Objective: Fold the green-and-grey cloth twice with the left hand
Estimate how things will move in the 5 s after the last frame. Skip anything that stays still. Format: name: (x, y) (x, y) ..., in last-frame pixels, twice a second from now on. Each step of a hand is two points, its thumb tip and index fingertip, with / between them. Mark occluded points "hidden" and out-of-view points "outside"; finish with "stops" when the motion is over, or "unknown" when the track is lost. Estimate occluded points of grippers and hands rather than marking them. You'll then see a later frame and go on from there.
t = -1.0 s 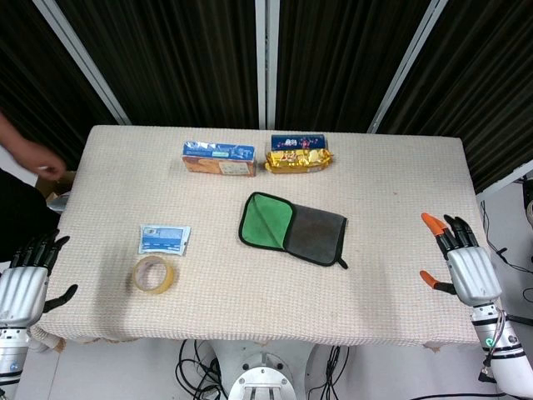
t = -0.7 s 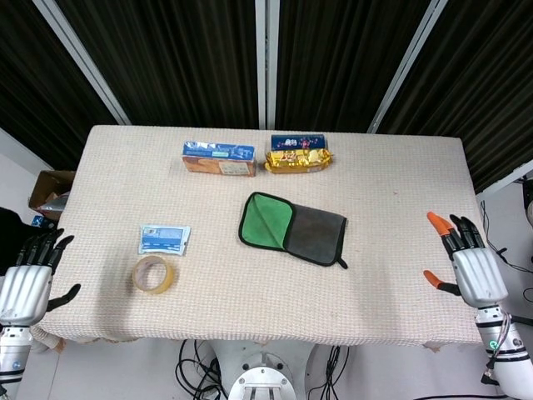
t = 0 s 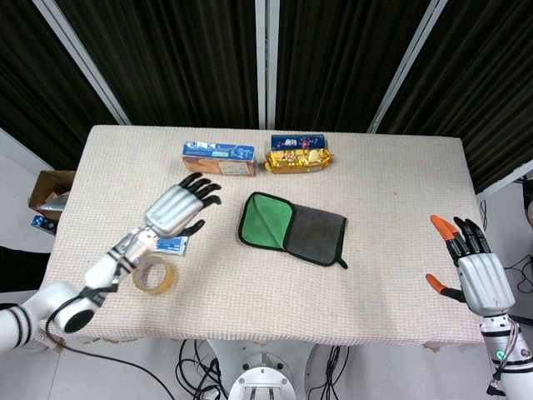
left robot hand: (203, 222)/(220, 202) (266, 208)/(283, 190) (279, 212)/(294, 195) (281, 208)/(291, 198) (282, 207)/(291, 198) (242, 216)/(253, 200) (231, 227)/(246, 203) (224, 216)/(240, 189) (234, 222)/(252, 199) (236, 224)/(252, 205) (239, 220)/(249, 206)

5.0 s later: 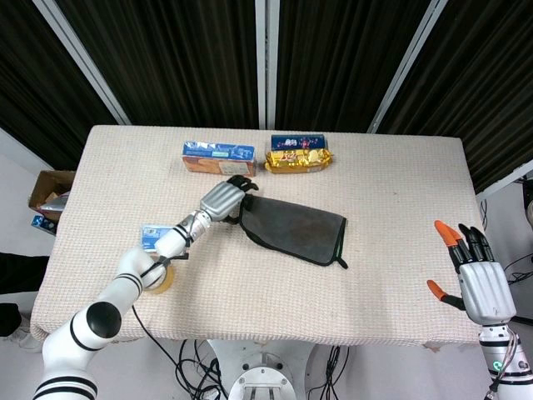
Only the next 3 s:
green-and-grey cloth: (292, 229) (301, 231) (314, 235) stops
left robot hand: (239, 220)/(249, 206) (261, 224)/(272, 212) (311, 227)/(323, 210) (324, 231)/(336, 214) (321, 230)/(337, 203) (281, 216)/(301, 172) (218, 193)/(226, 148)
right robot hand: (428, 282)/(436, 222) (431, 282)/(440, 223) (441, 285)/(453, 226) (448, 288)/(461, 228) (448, 288)/(462, 228) (448, 286)/(461, 227) (455, 284)/(467, 226)

